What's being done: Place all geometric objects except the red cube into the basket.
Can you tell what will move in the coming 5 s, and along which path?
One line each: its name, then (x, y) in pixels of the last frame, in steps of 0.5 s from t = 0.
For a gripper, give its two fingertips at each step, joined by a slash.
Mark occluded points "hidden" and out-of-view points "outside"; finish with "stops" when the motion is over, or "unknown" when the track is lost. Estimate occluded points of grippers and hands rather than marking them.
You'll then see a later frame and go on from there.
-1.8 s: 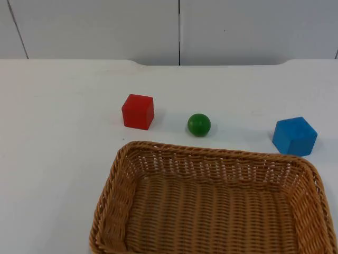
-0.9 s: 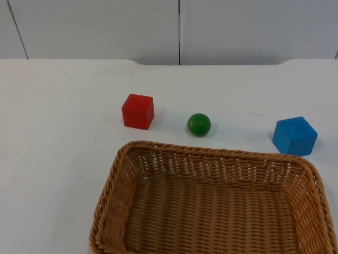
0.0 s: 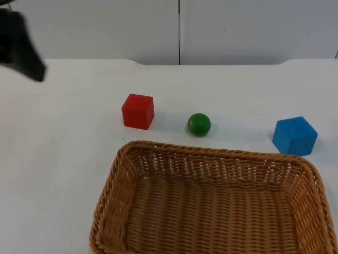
green ball: (199, 125) (199, 125) (199, 125) (194, 123) (191, 97) (187, 46) (153, 110) hidden hidden hidden hidden
left gripper: (0, 64)/(41, 80) (116, 68)/(171, 86) (170, 107)/(212, 131) (174, 115)/(204, 132) (178, 96)/(201, 109) (172, 46)/(200, 58) (138, 109)/(167, 123) (138, 176)/(165, 189) (143, 204)/(177, 219) (99, 168)/(129, 184) (44, 118)/(67, 132)

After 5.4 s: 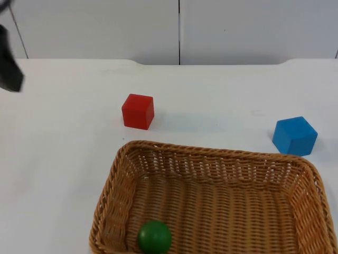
blue cube: (295, 137) (295, 137) (295, 137) (295, 137) (295, 137) (299, 124) (313, 88) (330, 57) (291, 114) (252, 170) (250, 187)
right gripper: outside outside outside outside (283, 126)/(331, 116) (275, 126)/(323, 116) (300, 87)/(329, 79) (326, 55)/(332, 47) (282, 116)/(302, 107) (239, 176)/(273, 167) (245, 123)/(291, 119)

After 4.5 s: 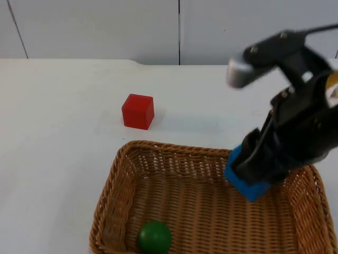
blue cube: (252, 170) (250, 187) (249, 204) (249, 207) stops
right gripper: (239, 176)/(273, 167) (245, 123)/(291, 119) (251, 70)/(310, 71) outside outside outside outside outside outside outside outside

